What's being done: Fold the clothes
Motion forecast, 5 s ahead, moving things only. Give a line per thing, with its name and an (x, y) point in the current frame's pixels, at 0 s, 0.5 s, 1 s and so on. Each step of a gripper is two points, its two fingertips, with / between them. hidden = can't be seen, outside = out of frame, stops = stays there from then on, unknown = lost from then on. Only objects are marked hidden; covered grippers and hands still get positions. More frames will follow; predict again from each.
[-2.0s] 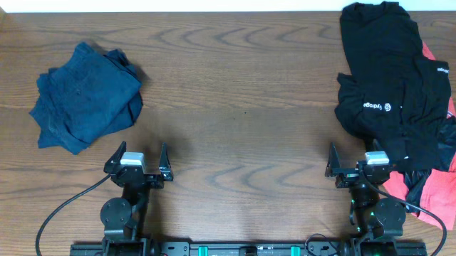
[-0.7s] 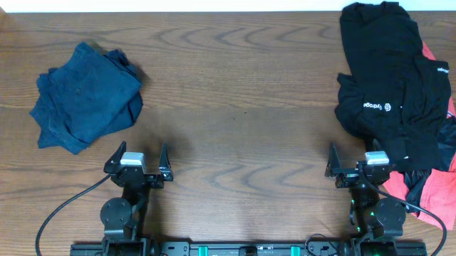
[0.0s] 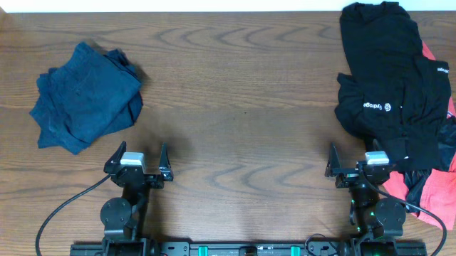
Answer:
black shirt with white logos: (393, 89) (393, 89) (393, 89) (393, 89) (393, 89) (393, 89) (392, 81) (364, 76) (327, 90) (297, 102) (297, 102)
robot's left gripper: (127, 144)/(164, 145) (127, 145)/(164, 145) (127, 147)/(163, 146) (123, 140)/(161, 136) (129, 142)/(165, 138) (129, 142)/(165, 138) (129, 142)/(165, 138) (129, 142)/(165, 138) (128, 140)/(165, 136) (163, 121)/(189, 118) (224, 126)/(243, 125)
robot's right gripper: (333, 143)/(373, 140) (333, 142)/(374, 139) (339, 139)/(380, 139) (346, 118)/(388, 119) (333, 119)/(369, 119) (339, 123)/(360, 123) (356, 115)/(356, 115) (279, 95)/(279, 95) (242, 90)/(273, 70) (316, 99)/(355, 95) (332, 102)/(371, 104)

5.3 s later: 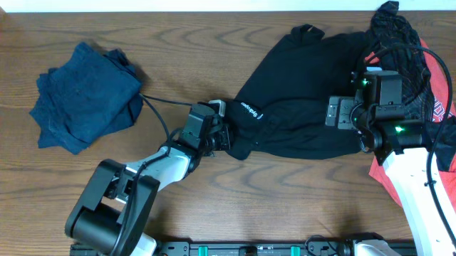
black shirt with white logos: (297, 102) (269, 85) (255, 77) (255, 77) (255, 77) (254, 78) (241, 98) (230, 114) stops
robot's left gripper: (233, 131)/(235, 130) (174, 59)/(189, 53) (194, 130)/(222, 120) (234, 133)/(253, 122) (236, 127)/(248, 121) (230, 138)/(230, 138) (155, 142)/(155, 142) (153, 146)/(154, 145) (153, 148)/(154, 148) stops
robot's right gripper: (332, 104)/(370, 106) (335, 105)/(368, 107) (332, 105)/(371, 107) (332, 105)/(371, 107) (332, 105)/(371, 107) (332, 106)/(371, 108) (334, 117)/(365, 119) (307, 145)/(334, 146) (292, 150)/(317, 152) (293, 149)/(313, 154) (300, 153)/(306, 155)

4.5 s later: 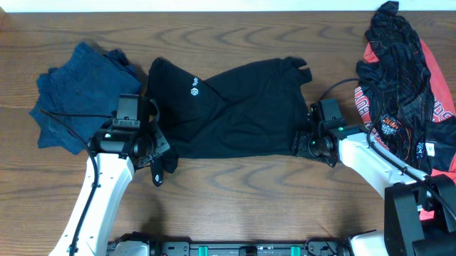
black shirt with white logos: (230, 114) (230, 114) (230, 115) (251, 109) (262, 107) (263, 67) (264, 29) (256, 84) (252, 103) (249, 100) (247, 98)
robot's left gripper: (153, 148)/(154, 148) (153, 150)/(154, 149) (152, 149)/(152, 149) (117, 93)/(118, 93) (122, 75)/(123, 75) (148, 0)/outside (143, 13)/(143, 12) (180, 152)/(180, 152) (170, 170)/(171, 170) (166, 157)/(167, 157) (172, 131)/(172, 130)
robot's right gripper: (293, 149)/(313, 154) (300, 153)/(306, 155) (310, 144)/(310, 144) (403, 63)/(403, 63) (423, 46)/(423, 46) (387, 11)/(387, 11) (423, 13)/(423, 13) (370, 122)/(370, 122) (360, 152)/(360, 152) (366, 143)/(366, 143) (355, 120)/(355, 120)

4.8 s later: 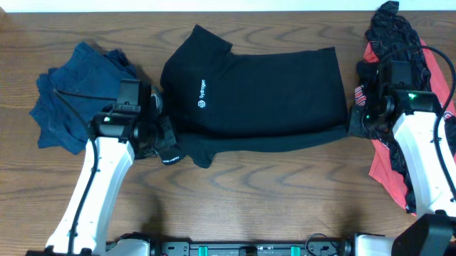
robot's left gripper: (169, 141)/(170, 140) (172, 124)/(173, 124) (174, 110)/(175, 110) (169, 114)/(180, 109) (175, 136)/(187, 131) (193, 134)/(205, 131) (208, 139)/(221, 137) (214, 133)/(215, 133) (215, 99)/(217, 99) (214, 84)/(226, 83) (177, 121)/(192, 118)
robot's right gripper: (357, 127)/(357, 127) (353, 116)/(353, 116) (349, 110)/(350, 111) (343, 107)/(357, 110) (341, 121)/(349, 123) (334, 126)/(342, 128) stops

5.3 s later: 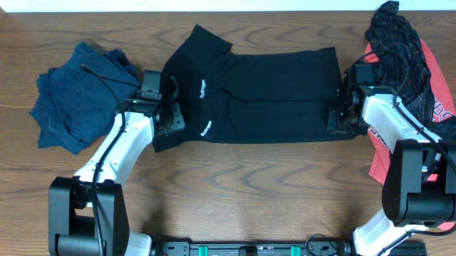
black shirt with white logos: (248, 95) (248, 95) (244, 99) (239, 102) (239, 102) (241, 114) (239, 122) stops
robot's left gripper: (162, 126)/(177, 122) (159, 139)/(169, 136) (142, 147)/(152, 144) (141, 153)/(152, 150) (141, 153)/(152, 150) (140, 162)/(151, 160) (138, 178)/(149, 176) (127, 158)/(151, 151) (140, 82)/(167, 80) (150, 74)/(173, 73) (161, 80)/(178, 79)
robot's right gripper: (333, 128)/(342, 130) (333, 129)/(342, 131) (336, 135)/(344, 137) (337, 132)/(346, 134) (328, 118)/(336, 120) (331, 144)/(340, 145) (344, 162)/(355, 163) (351, 123)/(371, 127) (347, 108)/(370, 111) stops

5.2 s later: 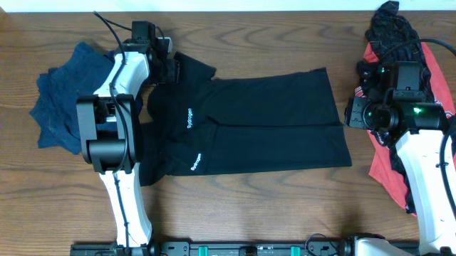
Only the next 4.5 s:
black shirt with white logos: (238, 124) (238, 124) (238, 124) (238, 124) (238, 125) (238, 126) (238, 127) (238, 133) (237, 143) (237, 147)
robot's left gripper: (161, 78)/(178, 77) (170, 78)/(173, 78) (168, 83)/(170, 83) (168, 84)/(169, 83) (168, 85)/(169, 84) (168, 85)/(169, 84) (166, 79)/(167, 79) (159, 84)/(159, 84) (154, 119)/(155, 118) (153, 137)/(154, 137)
robot's right gripper: (347, 110)/(369, 114) (348, 110)/(368, 113) (335, 79)/(355, 81) (316, 71)/(334, 72) (312, 67)/(325, 67) (322, 71)/(322, 71) (326, 76)/(326, 76) (353, 83)/(353, 83) (357, 110)/(357, 110) (357, 123)/(357, 123)

